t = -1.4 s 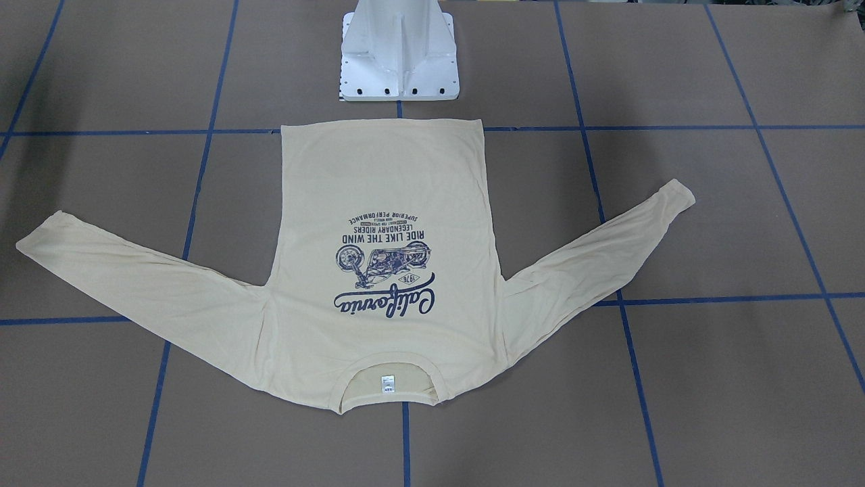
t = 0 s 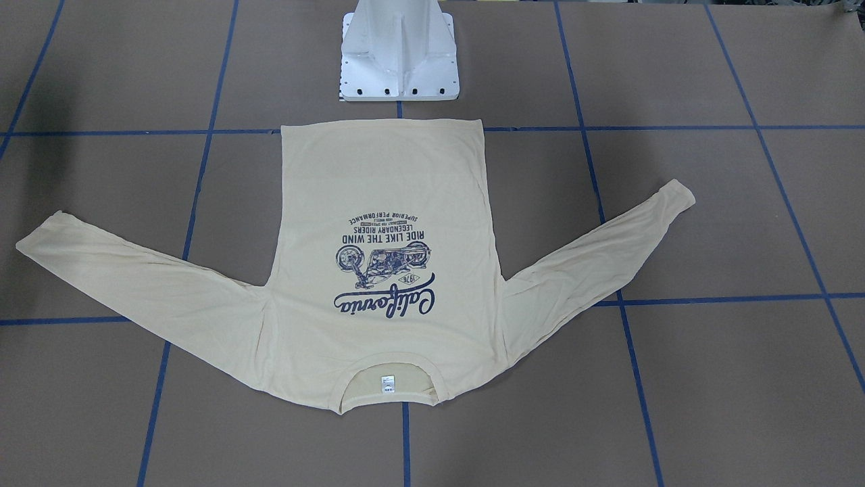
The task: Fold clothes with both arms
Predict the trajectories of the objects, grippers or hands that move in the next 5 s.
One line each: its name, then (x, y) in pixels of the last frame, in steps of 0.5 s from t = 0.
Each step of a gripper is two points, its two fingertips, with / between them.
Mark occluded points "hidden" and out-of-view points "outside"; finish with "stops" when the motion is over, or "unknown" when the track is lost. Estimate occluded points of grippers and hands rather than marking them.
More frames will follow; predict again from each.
robot's right gripper: outside outside (23, 230)/outside (42, 241)/outside (37, 246)/outside (41, 245)/(10, 248) (43, 245)/(17, 248) (36, 245)/(22, 246) (35, 242)/(18, 244) (32, 242)/(19, 242) (27, 242)/(27, 242)

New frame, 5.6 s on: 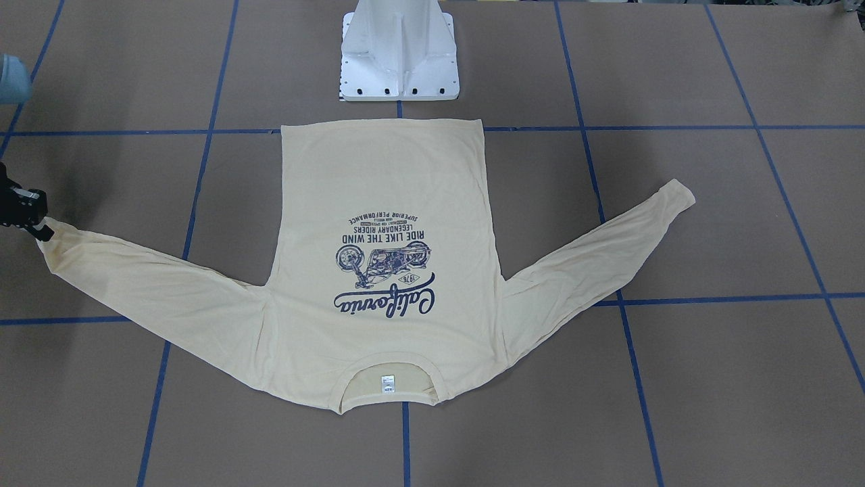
cream long-sleeve printed shirt: (377, 269) (385, 271) (393, 271) (399, 270) (406, 268) stops
robot's left gripper: outside outside outside outside outside outside outside (846, 236)/(790, 205) (747, 223)/(699, 199) (727, 213)/(681, 193) (715, 204)/(672, 186)
robot's right gripper: (50, 238)/(50, 238) (103, 252)/(103, 252) (254, 268)/(254, 268) (399, 307)/(399, 307) (490, 310)/(490, 310) (556, 297)/(513, 285) (536, 298)/(475, 281) (420, 284)/(361, 271) (263, 252)/(203, 248) (151, 235)/(88, 238) (91, 222)/(30, 228)

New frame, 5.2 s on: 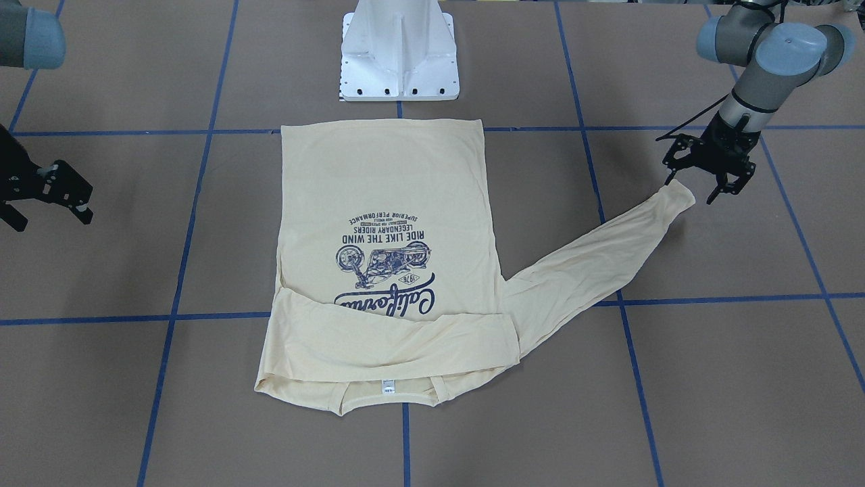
cream long-sleeve printed shirt: (408, 268) (408, 268) (408, 268) (408, 268) (408, 268) (406, 268) (402, 269) (399, 269) (394, 270) stops
robot's left gripper: (708, 202)/(668, 184) (695, 200)/(663, 185) (691, 200)/(666, 188) (686, 199)/(667, 189) (676, 194)/(675, 194) (664, 191)/(662, 190) (613, 205)/(611, 205) (540, 216)/(539, 216) (454, 252)/(452, 251) (338, 264)/(336, 264) (310, 259)/(277, 254)

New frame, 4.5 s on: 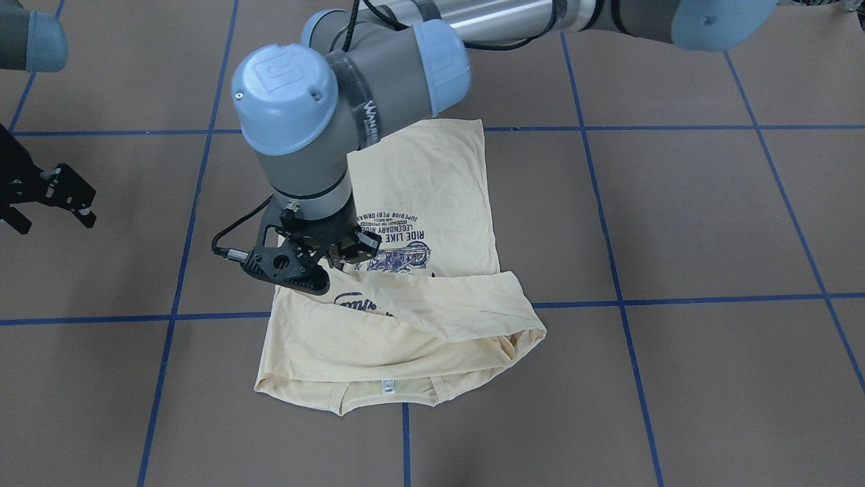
robot's left gripper: (340, 264)/(338, 264) (310, 259)/(278, 254) (347, 253)/(292, 239) (452, 222)/(404, 203) (532, 179)/(486, 160) (530, 145)/(488, 132) (505, 121)/(469, 116) (480, 121)/(465, 119) (479, 122)/(465, 121) (483, 126)/(469, 125) (484, 129)/(473, 128)
robot's right gripper: (91, 224)/(31, 229) (92, 224)/(32, 230) (112, 225)/(54, 228) (201, 201)/(150, 199) (275, 154)/(230, 153) (303, 134)/(260, 133) stops

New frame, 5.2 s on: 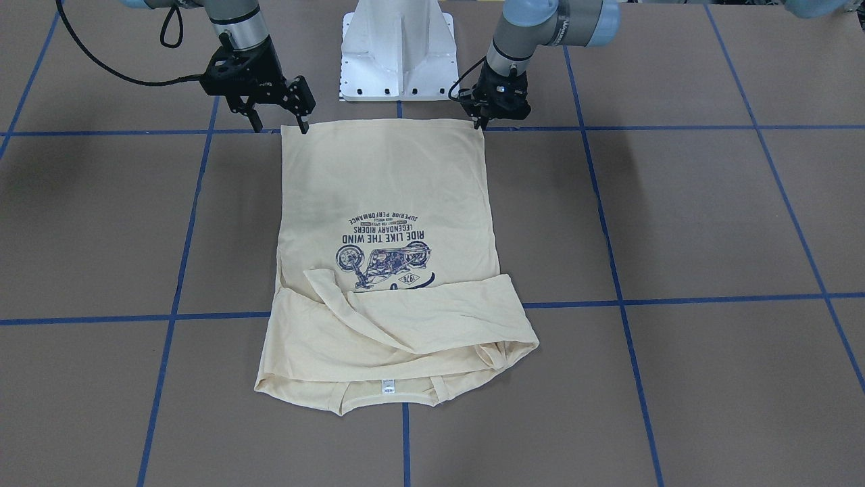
cream long-sleeve printed shirt: (389, 271) (389, 271) (389, 271) (389, 270) (389, 270) (389, 269) (389, 269) (389, 261) (386, 219) (383, 176) (382, 167)
robot's left gripper: (482, 128)/(474, 128) (477, 126)/(476, 126) (474, 123)/(473, 123) (471, 117)/(470, 117) (470, 117)/(470, 117) (470, 117)/(470, 117) (470, 116)/(470, 116) (470, 115)/(469, 115) (466, 106)/(465, 106) (461, 26)/(461, 26) (469, 25)/(469, 24)
robot's right gripper: (304, 133)/(262, 132) (307, 133)/(264, 132) (305, 138)/(267, 135) (298, 141)/(273, 139) (294, 138)/(272, 136) (291, 134)/(274, 133) (292, 132)/(277, 130) (287, 130)/(287, 130) (288, 113)/(288, 113) (276, 22)/(276, 22) (271, 22)/(271, 22)

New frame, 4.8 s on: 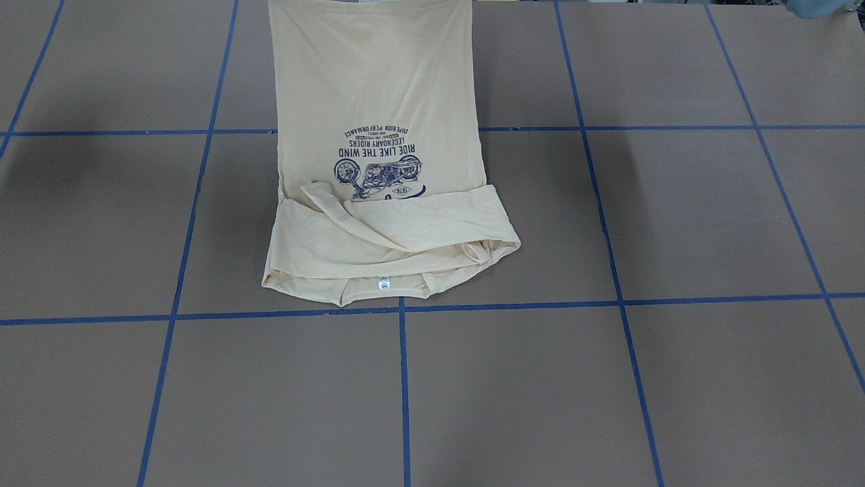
cream long-sleeve printed shirt: (381, 154) (383, 181) (385, 207) (387, 226) stops
robot's left gripper: outside (467, 81)/(466, 81) (488, 135)/(487, 134) (497, 176)/(496, 176) (500, 233)/(499, 233) (501, 254)/(500, 254) (515, 247)/(486, 244) (526, 197)/(484, 189) (502, 167)/(464, 159) (484, 165)/(470, 162) (480, 160)/(467, 157)
robot's right gripper: outside (285, 80)/(285, 80) (263, 141)/(263, 141) (272, 203)/(272, 203) (270, 263)/(270, 263) (271, 284)/(271, 284) (281, 287)/(254, 279) (273, 274)/(226, 263) stops

